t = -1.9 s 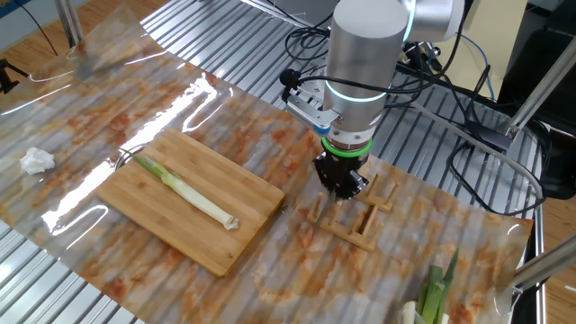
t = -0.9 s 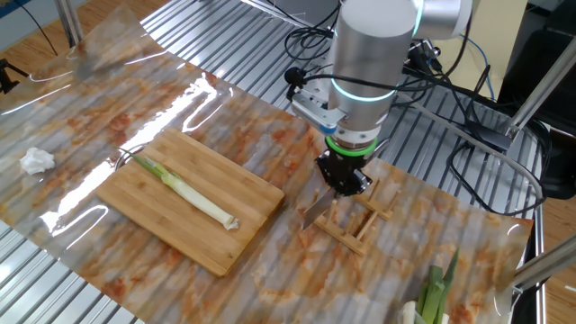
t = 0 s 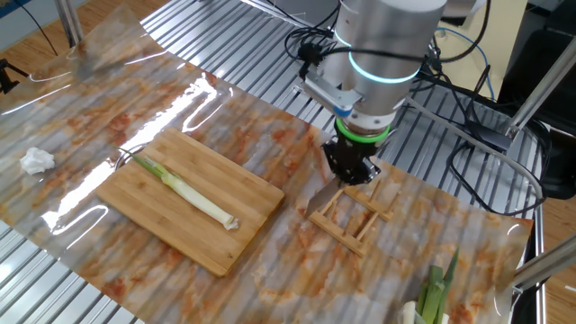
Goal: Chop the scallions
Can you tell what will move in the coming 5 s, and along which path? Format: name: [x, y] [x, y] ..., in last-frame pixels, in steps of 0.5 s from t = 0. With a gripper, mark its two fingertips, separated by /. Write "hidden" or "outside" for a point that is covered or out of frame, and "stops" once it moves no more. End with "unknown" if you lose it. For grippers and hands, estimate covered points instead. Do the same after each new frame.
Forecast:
steel kitchen knife: [350, 174] [348, 158] [342, 148] [311, 156] [285, 165] [259, 175] [248, 183] [238, 189] [232, 191] stops
gripper: [345, 180]/[345, 180] [344, 166]/[344, 166] [333, 161]/[333, 160] [306, 168]/[305, 167] [278, 179]/[278, 178] [255, 185]/[255, 185] [243, 194]/[243, 194] [232, 202]/[231, 201] stops

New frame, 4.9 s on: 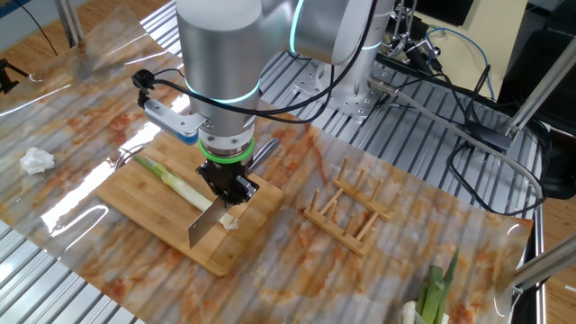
steel kitchen knife: [233, 192] [236, 192] [237, 193] [237, 194] [237, 194] [237, 194] [238, 194] [240, 197] [242, 199] stops
scallion stalk: [184, 190] [188, 185] [190, 183] [191, 183] [191, 183] [191, 183] [191, 183] [194, 184] [196, 184] stops
gripper: [229, 205]/[229, 205] [233, 206]/[232, 205] [233, 207]/[232, 207] [233, 207]/[233, 207] [234, 207]/[233, 206] [234, 206]/[233, 206] [233, 207]/[233, 207] [235, 210]/[235, 209] [238, 209]/[238, 209] [239, 210]/[239, 210] [242, 213]/[242, 213]

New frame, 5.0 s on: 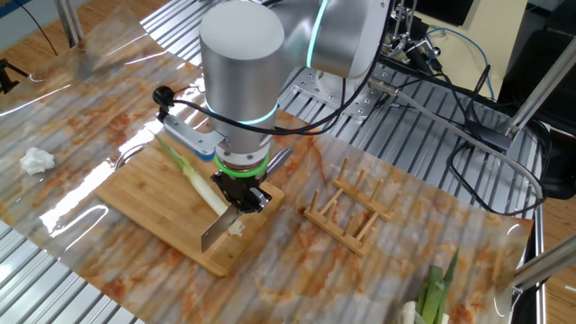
steel kitchen knife: [246, 199] [247, 202] [247, 202] [248, 202] [251, 201] [262, 198] [262, 201] [251, 209] [254, 206] [257, 204] [258, 203]
gripper: [243, 214]/[242, 214] [242, 214]/[242, 214] [244, 214]/[243, 214] [245, 215]/[245, 215] [247, 216]/[246, 215] [260, 208]/[259, 207] [254, 214]/[254, 214] [244, 223]/[244, 222] [248, 221]/[247, 220] [254, 215]/[254, 215] [253, 216]/[253, 216]

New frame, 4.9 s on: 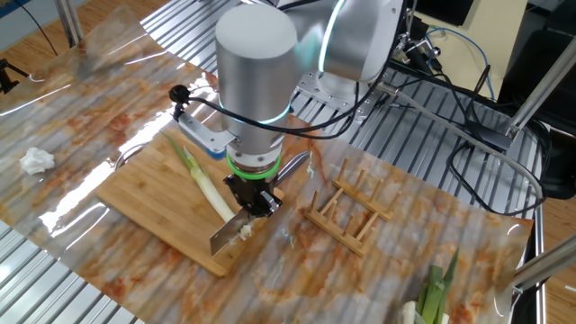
steel kitchen knife: [258, 202] [257, 204] [257, 205] [255, 202] [252, 197] [250, 192] [246, 189] [241, 186] stops
gripper: [253, 215]/[253, 215] [253, 216]/[252, 216] [252, 218]/[251, 218] [253, 213]/[253, 213] [251, 206]/[250, 206] [243, 203]/[243, 203] [240, 200]/[240, 200] stops

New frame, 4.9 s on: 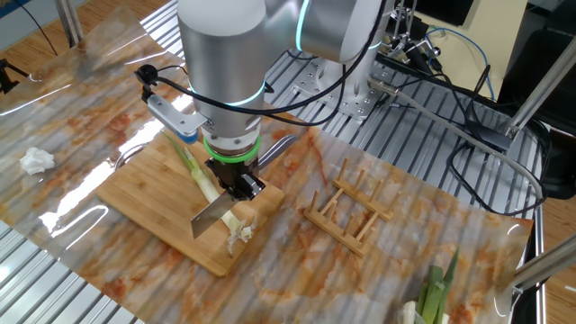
steel kitchen knife: [242, 186] [237, 189] [231, 191] [226, 193] [220, 196] [215, 198] [209, 200] [204, 202] [199, 205] [193, 207] [188, 209]
gripper: [236, 198]/[236, 198] [235, 203]/[235, 203] [241, 206]/[241, 206] [242, 207]/[241, 207] [240, 209]/[240, 209] [241, 209]/[241, 209] [247, 208]/[247, 207] [240, 213]/[240, 213] [240, 214]/[240, 213] [235, 217]/[235, 216] [222, 222]/[221, 222]

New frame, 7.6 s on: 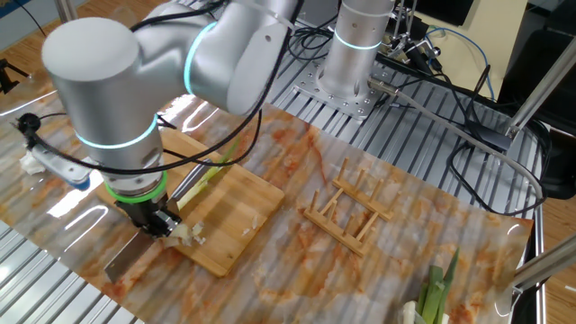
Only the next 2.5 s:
steel kitchen knife: [159, 221] [218, 207] [232, 207] [233, 205] stops
bamboo cutting board: [191, 200] [204, 203] stops
gripper: [160, 235]/[159, 235] [215, 218]/[215, 218] [228, 218]/[228, 218] stops

